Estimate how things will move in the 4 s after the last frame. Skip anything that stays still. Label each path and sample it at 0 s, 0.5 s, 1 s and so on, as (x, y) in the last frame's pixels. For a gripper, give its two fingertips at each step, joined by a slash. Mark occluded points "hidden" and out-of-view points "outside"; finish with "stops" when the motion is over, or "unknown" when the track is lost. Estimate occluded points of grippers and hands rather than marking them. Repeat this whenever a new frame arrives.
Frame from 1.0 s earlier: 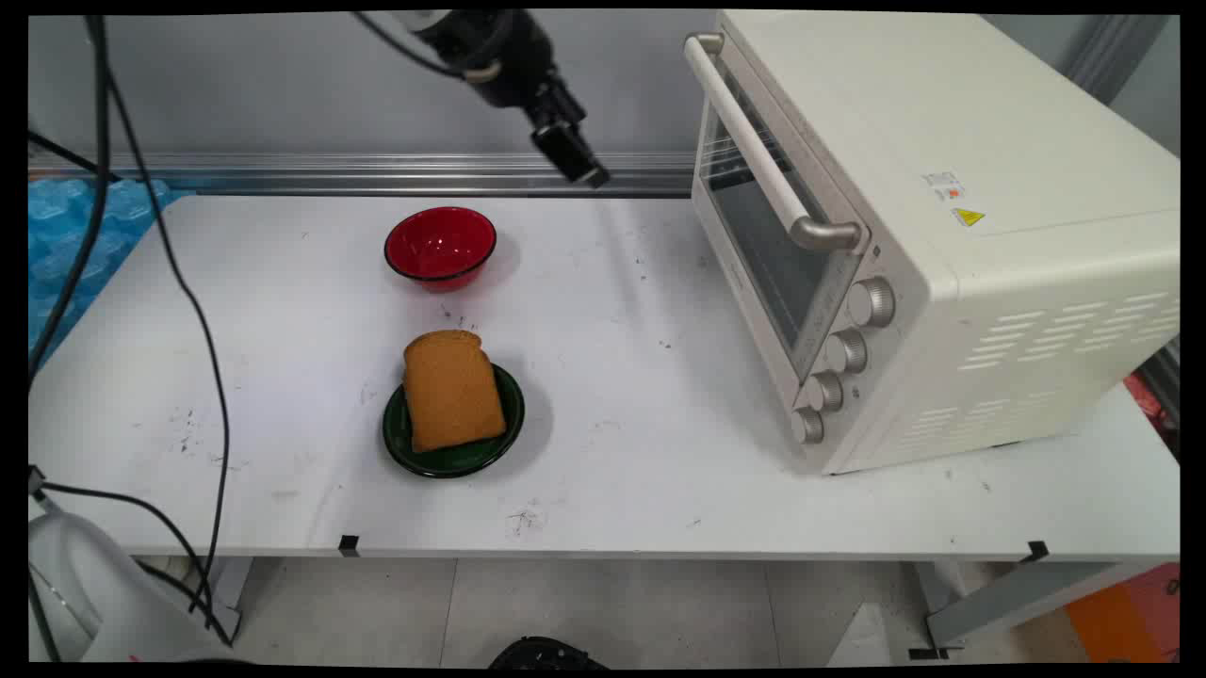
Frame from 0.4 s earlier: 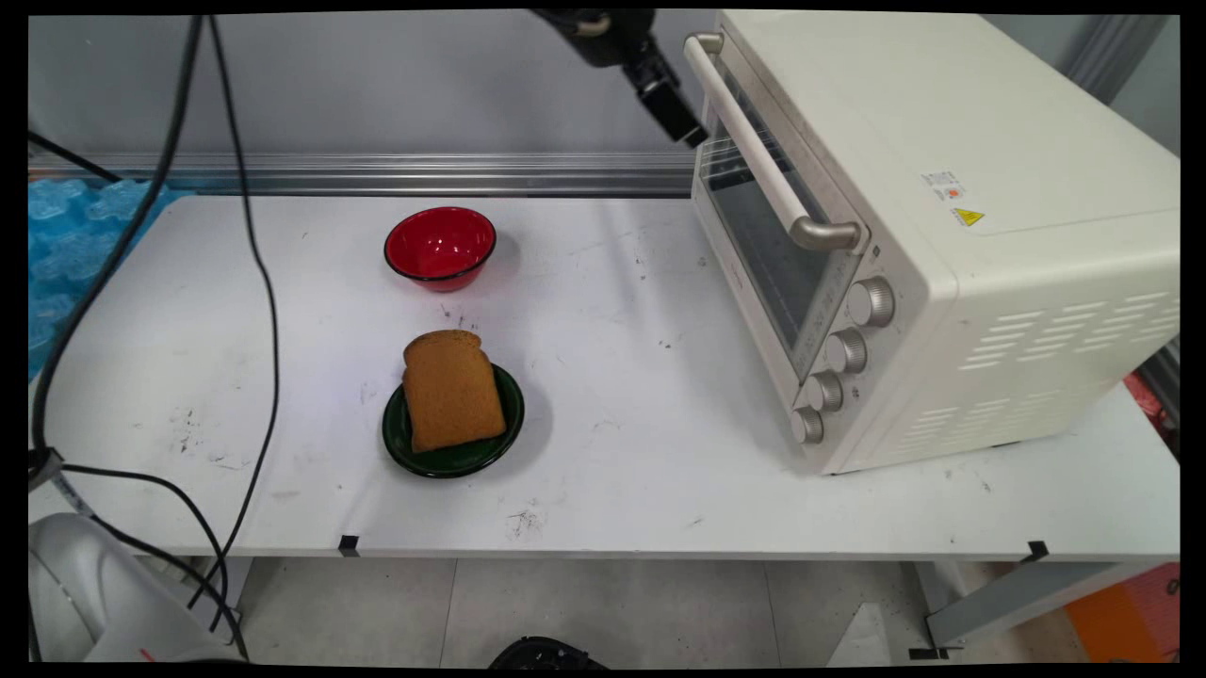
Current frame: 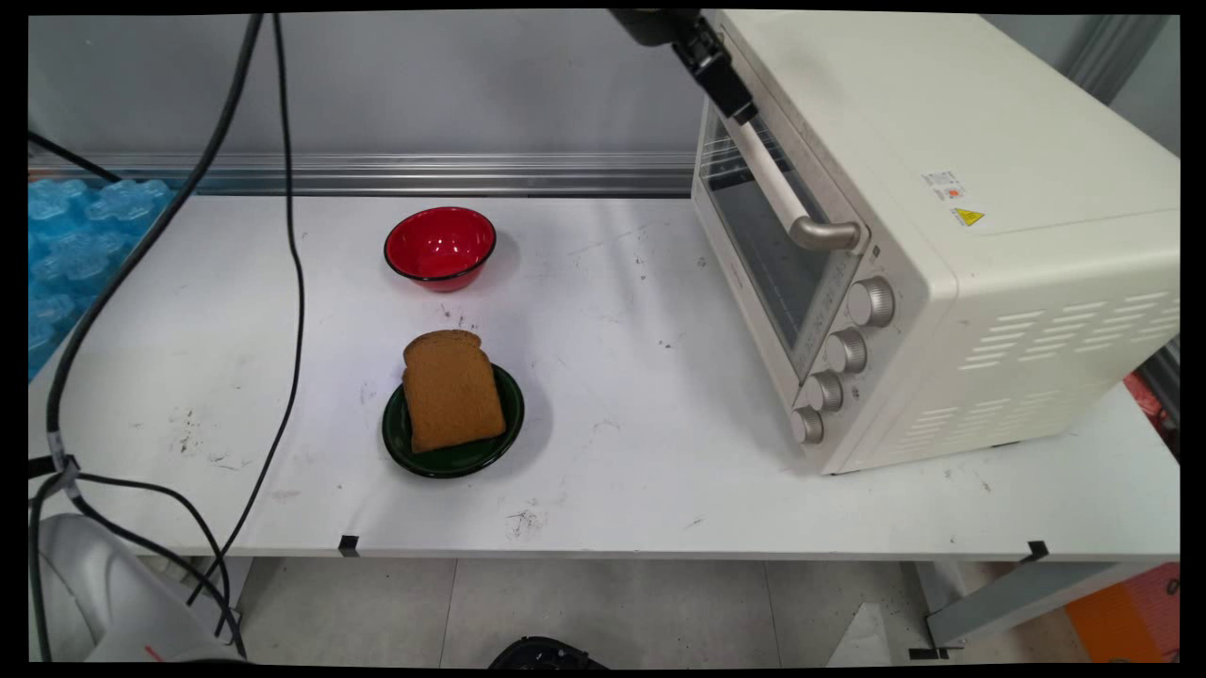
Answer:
glass oven door with handle: (771, 203) (771, 203) (771, 203) (771, 203) (771, 203) (762, 207) (738, 214) (713, 221) (695, 226)
black robot gripper: (746, 119)/(741, 111) (771, 101)/(765, 94) (773, 94)/(765, 87) (769, 105)/(761, 97) (759, 122)/(754, 113) (745, 130)/(738, 120) (709, 146)/(701, 136) (672, 164)/(663, 153) (644, 177)/(635, 166)

